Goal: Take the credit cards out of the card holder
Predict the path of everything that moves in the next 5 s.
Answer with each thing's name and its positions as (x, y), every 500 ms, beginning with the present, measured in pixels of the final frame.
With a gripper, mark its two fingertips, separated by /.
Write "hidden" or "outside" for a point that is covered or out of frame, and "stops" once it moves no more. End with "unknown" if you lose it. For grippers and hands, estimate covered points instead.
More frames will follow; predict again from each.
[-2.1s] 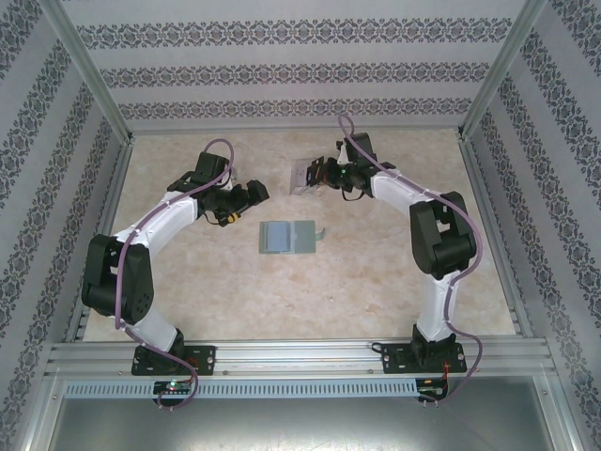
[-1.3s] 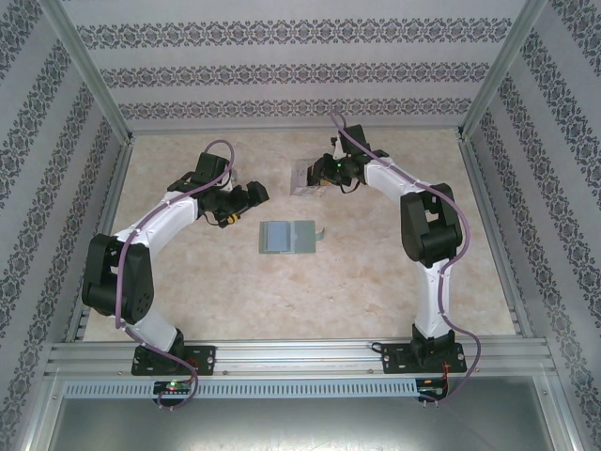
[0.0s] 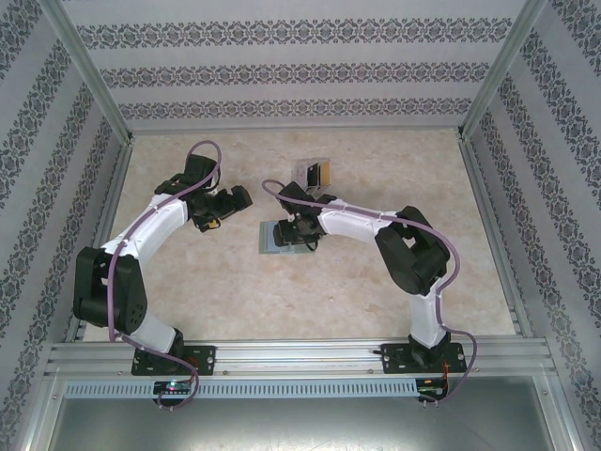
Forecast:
robot's left gripper: (219, 219)/(246, 202) (231, 226)/(250, 214) (255, 238)/(264, 232) (264, 245)/(271, 240) (265, 238)/(271, 235) (266, 243)/(273, 240) (274, 240)/(277, 238) (274, 238)/(280, 235) (286, 232)/(299, 224) (291, 225)/(305, 217) (285, 227)/(294, 222)
robot's right gripper: (280, 240)/(296, 238) (283, 240)/(298, 238) (286, 240)/(299, 238) (286, 240)/(299, 238) (286, 240)/(299, 238) (287, 240)/(299, 238) (287, 240)/(298, 238) (293, 228)/(308, 229) (304, 221)/(319, 224) (310, 218)/(324, 221) (300, 229)/(307, 230)

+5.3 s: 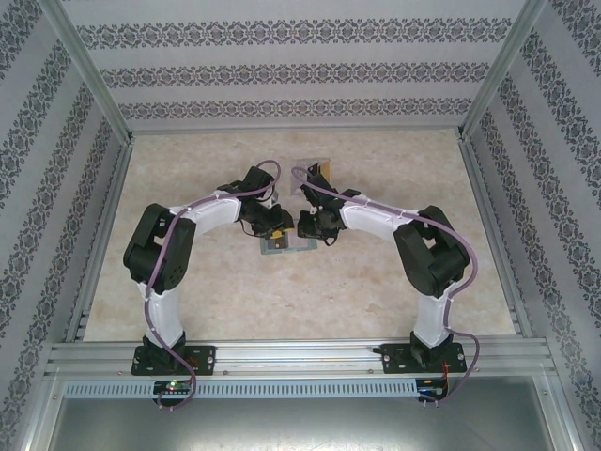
pink credit card: (298, 235) (297, 235) (295, 235) (295, 235) (295, 235) (294, 235) (290, 234) (290, 235) (289, 235) (285, 235) (274, 224)
robot's left gripper: (285, 232)/(293, 228) (284, 236)/(292, 232) (286, 236)/(293, 231) (288, 237)/(293, 233) (289, 236)/(291, 234) (287, 236)/(287, 236) (282, 237)/(282, 237) (282, 238)/(282, 237) (282, 237)/(285, 235) (278, 236)/(278, 236) (269, 224)/(269, 224)
robot's right gripper: (302, 233)/(309, 234) (301, 236)/(308, 237) (298, 237)/(305, 238) (298, 238)/(305, 238) (298, 237)/(305, 238) (297, 237)/(304, 237) (293, 228)/(300, 228) (290, 237)/(297, 237) (289, 237)/(296, 237) (291, 236)/(298, 237) (285, 211)/(299, 215)

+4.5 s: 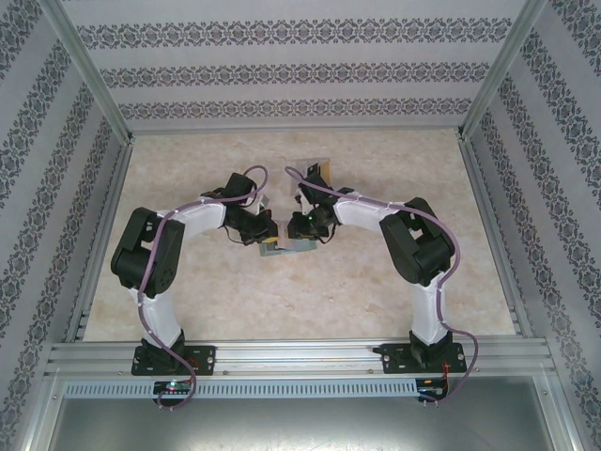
pink credit card: (285, 235) (274, 224) (291, 195) (290, 188) (290, 188) (308, 184) (307, 175) (302, 173) stops
robot's left gripper: (278, 236)/(279, 236) (268, 225)/(269, 225) (285, 200)/(285, 200) (283, 191)/(283, 191) (279, 194)/(281, 190) (223, 205)/(251, 195) (203, 209)/(234, 202) (193, 208)/(226, 201) (193, 210)/(226, 202) (198, 212)/(229, 203) (213, 221)/(241, 208)
robot's right gripper: (291, 236)/(298, 237) (285, 212)/(299, 215) (297, 192)/(307, 202) (295, 186)/(298, 192) (297, 193)/(298, 193) (313, 190)/(313, 190) (312, 180)/(313, 180) (308, 174)/(309, 174) (310, 172)/(312, 172) (307, 170)/(319, 173) (291, 226)/(308, 224)

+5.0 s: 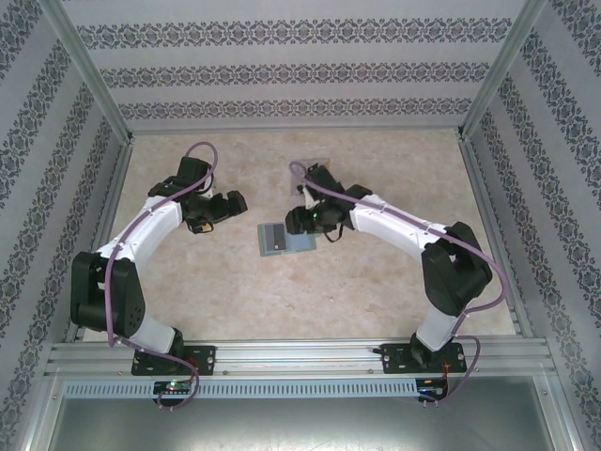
green card holder: (287, 237) (287, 237) (287, 237) (287, 237) (287, 237) (287, 237) (287, 238) (284, 240) (280, 243) stops
robot's left gripper: (213, 221)/(241, 208) (225, 225)/(250, 209) (226, 227)/(250, 209) (229, 227)/(251, 210) (246, 229)/(256, 221) (263, 238)/(270, 232) (267, 239)/(275, 233) (274, 234)/(274, 234) (267, 234)/(267, 234) (267, 243)/(272, 242) (278, 242)/(296, 234)
robot's right gripper: (291, 227)/(307, 225) (279, 243)/(290, 243) (282, 239)/(297, 236) (284, 242)/(302, 237) (287, 242)/(303, 237) (287, 241)/(303, 237) (287, 241)/(303, 237) (288, 240)/(303, 237) (286, 222)/(302, 222) (299, 220)/(315, 222) (311, 218)/(327, 221)

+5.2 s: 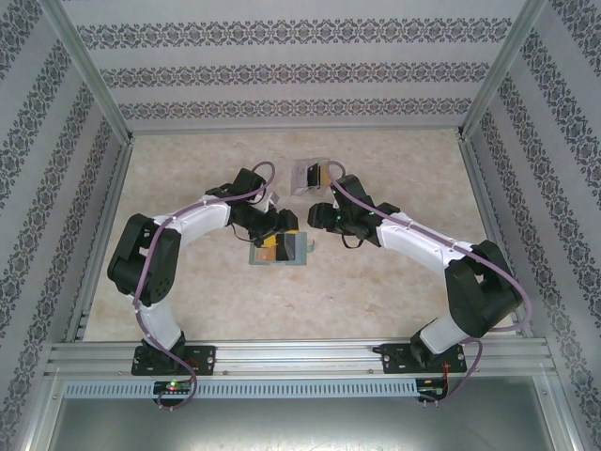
black credit card: (285, 247) (285, 247) (285, 247) (285, 247) (285, 247) (285, 247) (285, 247) (286, 247) (275, 243) (274, 221) (282, 202)
robot's left gripper: (280, 240)/(299, 231) (265, 240)/(286, 230) (263, 241)/(274, 235) (270, 242)/(276, 239) (273, 242)/(278, 239) (275, 246)/(280, 243) (277, 246)/(281, 243) (281, 244)/(282, 243) (272, 241)/(273, 240) (264, 218)/(265, 218) (284, 188)/(285, 188)
robot's right gripper: (312, 217)/(328, 221) (293, 224)/(312, 225) (281, 238)/(294, 239) (283, 244)/(295, 245) (284, 246)/(296, 247) (285, 246)/(295, 247) (285, 247)/(295, 247) (287, 247)/(295, 247) (287, 246)/(295, 247) (280, 216)/(295, 219) (294, 191)/(303, 200)

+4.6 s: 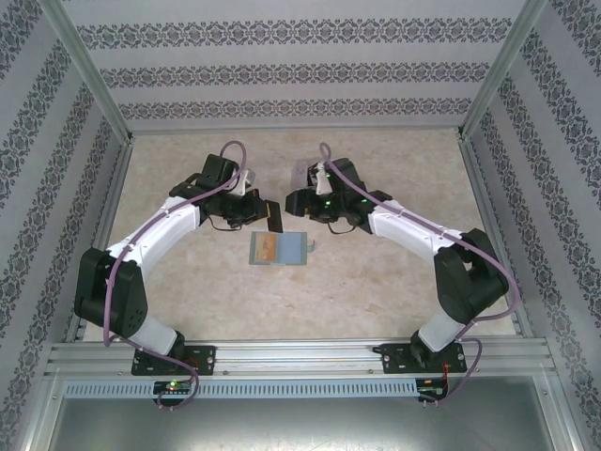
black credit card: (274, 216) (284, 198) (292, 184) (292, 184) (308, 176) (313, 172) (315, 170) (314, 172) stops
robot's left gripper: (268, 213)/(269, 213) (286, 185)/(287, 185) (284, 184)/(284, 184) (277, 190)/(281, 185) (229, 217)/(254, 201) (217, 223)/(244, 208) (220, 228)/(246, 213) (221, 228)/(247, 213) (221, 230)/(247, 216) (218, 226)/(245, 211) (209, 225)/(237, 210)
robot's right gripper: (285, 206)/(300, 211) (293, 188)/(300, 198) (297, 185)/(299, 190) (299, 191)/(299, 191) (311, 184)/(312, 184) (319, 174)/(319, 174) (318, 175)/(318, 175) (319, 175)/(319, 175) (314, 173)/(326, 176) (295, 206)/(311, 206) (268, 244)/(283, 241)

